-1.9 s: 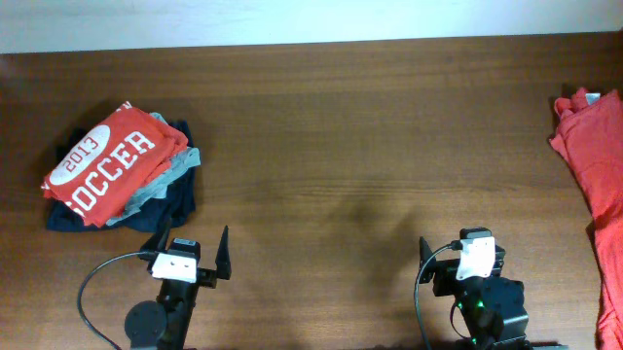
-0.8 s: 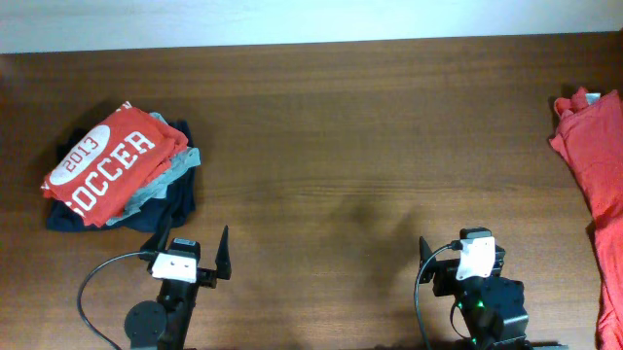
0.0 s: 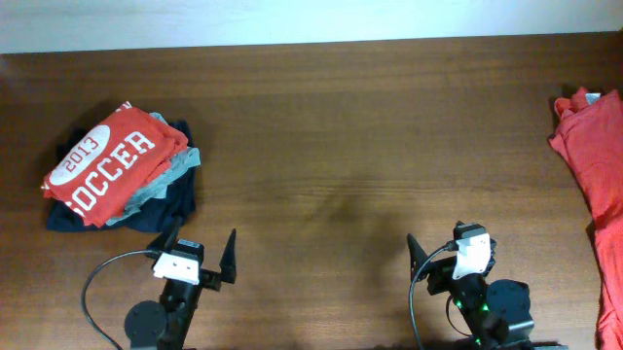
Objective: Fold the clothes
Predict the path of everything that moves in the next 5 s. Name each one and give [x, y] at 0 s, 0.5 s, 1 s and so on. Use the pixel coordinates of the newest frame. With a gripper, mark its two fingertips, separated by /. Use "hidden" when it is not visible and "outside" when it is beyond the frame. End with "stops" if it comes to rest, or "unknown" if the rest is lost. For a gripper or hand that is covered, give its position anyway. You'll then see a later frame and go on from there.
robot's left gripper: [182, 219]/[233, 233] [161, 193]/[218, 202] [175, 152]/[227, 157] [185, 165]/[233, 168] stops
robot's right gripper: [410, 236]/[456, 223] [427, 206]/[479, 197] [419, 183]/[469, 186] [571, 219]/[598, 271] [602, 193]/[619, 236] [554, 142]/[586, 169] [564, 154]/[598, 181] [575, 174]/[590, 186] [612, 77]/[613, 78] [576, 131]/[596, 148] [571, 162]/[594, 185]

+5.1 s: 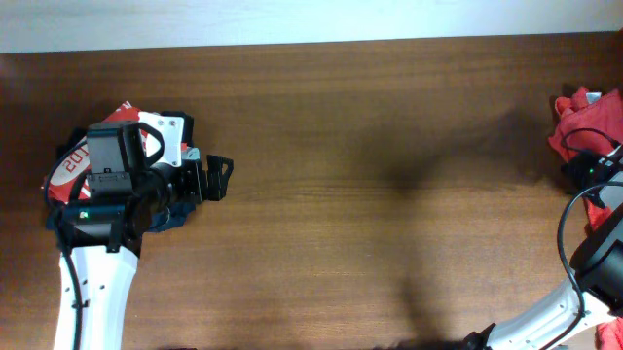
red soccer T-shirt: [605, 190] [582, 183] [529, 170] [437, 166] [381, 187] [356, 205] [348, 211] stops
robot's left gripper: [185, 161]/[233, 165] [185, 161]/[233, 165] [184, 157]/[233, 161] [180, 152]/[230, 159] [177, 152]/[227, 158] [176, 150]/[227, 156] [189, 153]/[236, 158] [223, 181]/[262, 185] [227, 188]/[258, 191] stops
robot's right gripper: [573, 165]/[592, 184] [589, 158]/[589, 159] [476, 83]/[476, 83] [316, 154]/[317, 154] [268, 228]/[270, 226] [246, 282]/[254, 267] [348, 141]/[385, 138] [359, 180]/[375, 176] [390, 157]/[390, 157] [348, 124]/[368, 121] [343, 140]/[355, 140]

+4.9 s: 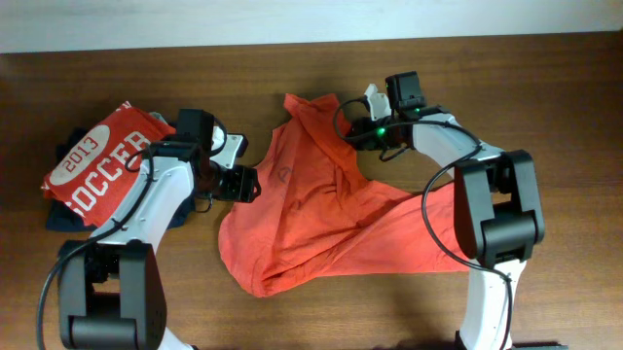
red soccer T-shirt: [348, 211] [348, 211] [365, 200] [370, 197] [371, 197] [371, 196] [371, 196] [380, 192] [348, 175] [330, 171] [330, 172]
robot's left gripper: [227, 188]/[258, 190] [227, 188]/[258, 190] [228, 184]/[259, 187] [224, 183]/[263, 187] [229, 165]/[266, 169] [217, 143]/[260, 154] [226, 201]/[257, 203] [258, 202]/[258, 202] [247, 97]/[248, 97] [241, 98]/[242, 98] [241, 101]/[242, 101]
robot's right gripper: [345, 138]/[361, 138] [351, 142]/[351, 142] [408, 92]/[408, 92] [411, 111]/[432, 114] [414, 149]/[436, 155] [372, 204]/[396, 205] [375, 190]/[400, 190] [412, 182]/[439, 188] [431, 195]/[460, 206] [416, 192]/[443, 201] [405, 189]/[413, 190]

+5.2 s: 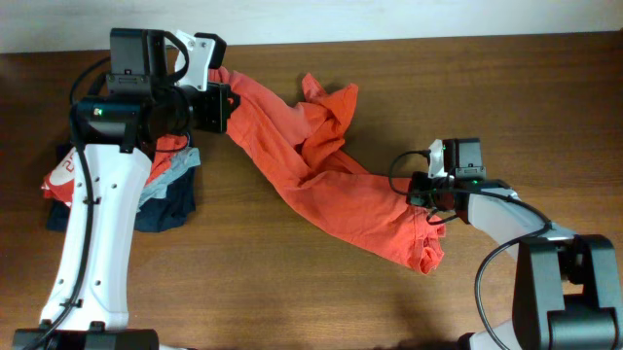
red soccer T-shirt: [330, 172] [330, 172] [330, 172] [339, 165] [342, 162] [341, 160] [337, 225] [345, 239] [351, 199] [357, 186] [357, 186]
robot's left gripper: [241, 102]/[241, 102] [241, 102]/[241, 102] [241, 104]/[241, 104] [238, 104]/[239, 104] [214, 98]/[214, 98] [184, 106]/[185, 106] [141, 172]/[143, 172] [176, 104]/[177, 105] [245, 64]/[252, 66] [200, 65]/[241, 72] [201, 145]/[240, 146]
robot's right gripper: [411, 189]/[411, 189] [424, 153]/[426, 153] [409, 181]/[426, 185] [423, 178]/[423, 178] [505, 121]/[505, 121] [584, 127]/[584, 127] outside [603, 136]/[604, 136] [503, 73]/[515, 76] [515, 103]/[550, 115] [478, 162]/[508, 177]

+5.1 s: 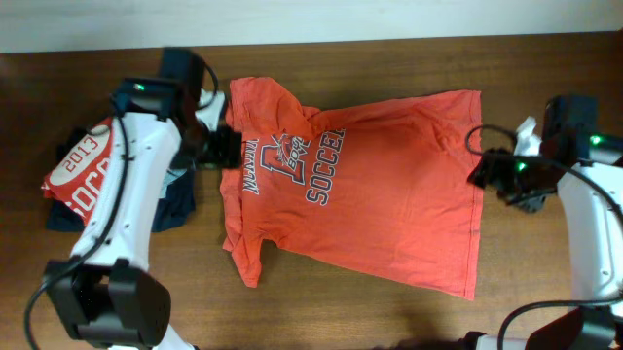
red soccer T-shirt: [357, 186] [357, 186] [358, 186] [360, 187] [376, 189] stops
robot's left gripper: [205, 168]/[243, 167] [217, 237]/[250, 231] [219, 236]/[252, 230] [219, 237]/[252, 231] [222, 234]/[255, 228] [248, 223]/[278, 222] [255, 228]/[255, 228] [218, 186]/[225, 186] [203, 197]/[231, 197] [243, 246]/[262, 249] [237, 253]/[238, 253]
robot's right gripper: [467, 181]/[497, 197] [448, 237]/[472, 252] [429, 280]/[442, 292] [450, 282]/[450, 282] [506, 251]/[506, 252] [506, 251]/[506, 252] [505, 248]/[506, 249] [506, 246]/[506, 246] [494, 235]/[517, 256] stops

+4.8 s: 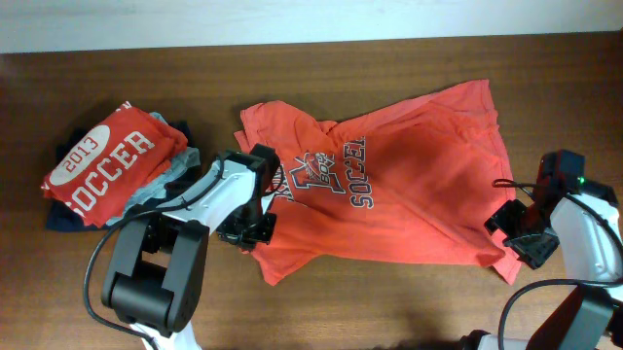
red soccer T-shirt: [376, 187] [370, 194] [368, 197] [368, 197] [368, 197] [368, 197] [368, 197] [368, 197] [361, 186] [356, 179] [355, 178]
robot's left gripper: [248, 249]/[248, 249] [220, 234]/[230, 235] [210, 234]/[239, 237] [218, 170]/[251, 173] [253, 146]/[286, 156] [246, 152]/[276, 162] [261, 150]/[275, 157] [261, 158]/[274, 164] [265, 137]/[265, 137] [253, 118]/[267, 125] [215, 155]/[247, 164]
robot's right gripper: [492, 233]/[519, 257] [492, 233]/[519, 257] [491, 232]/[518, 257] [475, 187]/[500, 203] [453, 176]/[478, 187] [452, 179]/[479, 189] [456, 179]/[483, 190] [456, 179]/[483, 190] [457, 179]/[485, 190] [458, 180]/[487, 192] [445, 214]/[472, 232]

